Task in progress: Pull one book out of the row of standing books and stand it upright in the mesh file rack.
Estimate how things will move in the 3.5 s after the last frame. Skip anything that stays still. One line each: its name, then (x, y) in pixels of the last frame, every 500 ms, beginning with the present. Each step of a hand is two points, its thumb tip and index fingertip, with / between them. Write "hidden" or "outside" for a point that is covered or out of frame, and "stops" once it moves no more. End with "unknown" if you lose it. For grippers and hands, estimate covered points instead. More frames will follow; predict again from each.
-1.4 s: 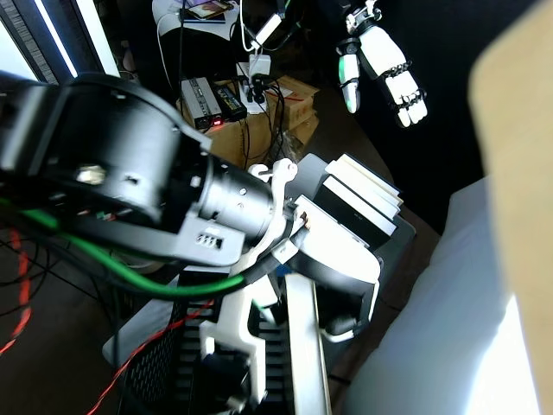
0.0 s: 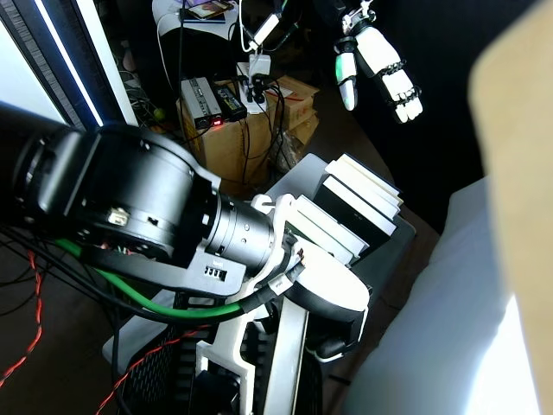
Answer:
grey book with white page edges: (284, 364) (283, 365) (276, 354) (284, 325) (283, 342) stops
left robot hand: (266, 333)/(309, 349) (264, 336)/(307, 353) (261, 332)/(359, 342) (254, 328)/(358, 343) (255, 334)/(359, 348) (282, 277)/(386, 275) (256, 219)/(355, 227) (230, 162)/(324, 180)
right robot hand: (350, 109)/(402, 121) (351, 108)/(404, 120) (351, 108)/(404, 120) (352, 108)/(404, 120) (351, 108)/(404, 119) (352, 110)/(406, 121) (334, 108)/(390, 121) (317, 106)/(373, 120)

